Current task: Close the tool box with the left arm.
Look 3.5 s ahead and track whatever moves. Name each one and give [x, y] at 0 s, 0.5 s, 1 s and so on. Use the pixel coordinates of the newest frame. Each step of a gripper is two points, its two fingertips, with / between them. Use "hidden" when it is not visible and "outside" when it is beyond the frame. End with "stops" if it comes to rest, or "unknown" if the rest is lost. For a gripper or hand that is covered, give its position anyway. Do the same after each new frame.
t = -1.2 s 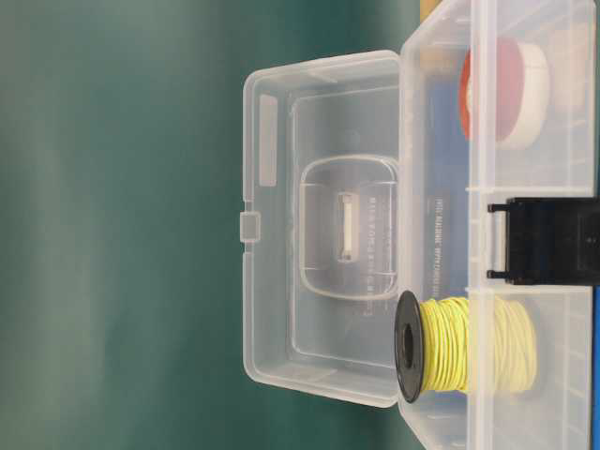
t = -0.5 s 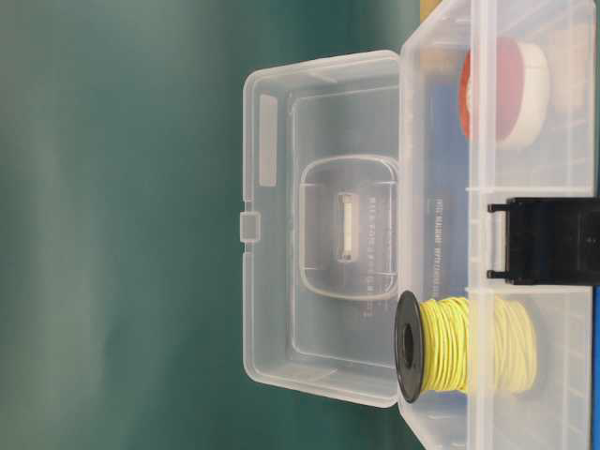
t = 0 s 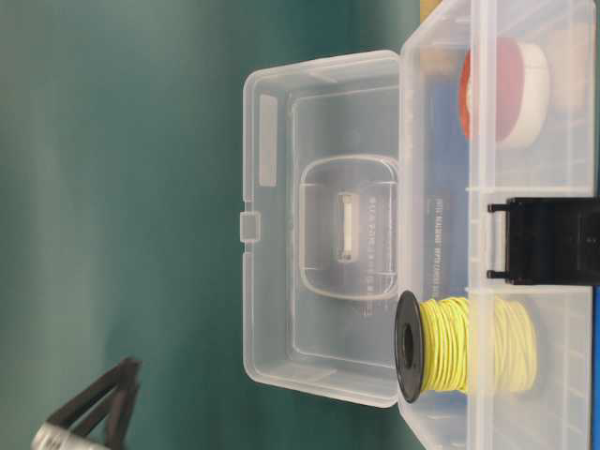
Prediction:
translucent plastic tool box lid: [322, 228] [322, 228] [321, 228] [315, 228] [297, 228] [327, 231] [394, 233] [395, 233]
black robot gripper: [132, 359]/[140, 364] [209, 288]/[215, 294] [247, 272]/[253, 277] [258, 272]/[263, 278] [219, 285]/[225, 294] [228, 322]/[234, 337] [125, 385]/[134, 398] outside

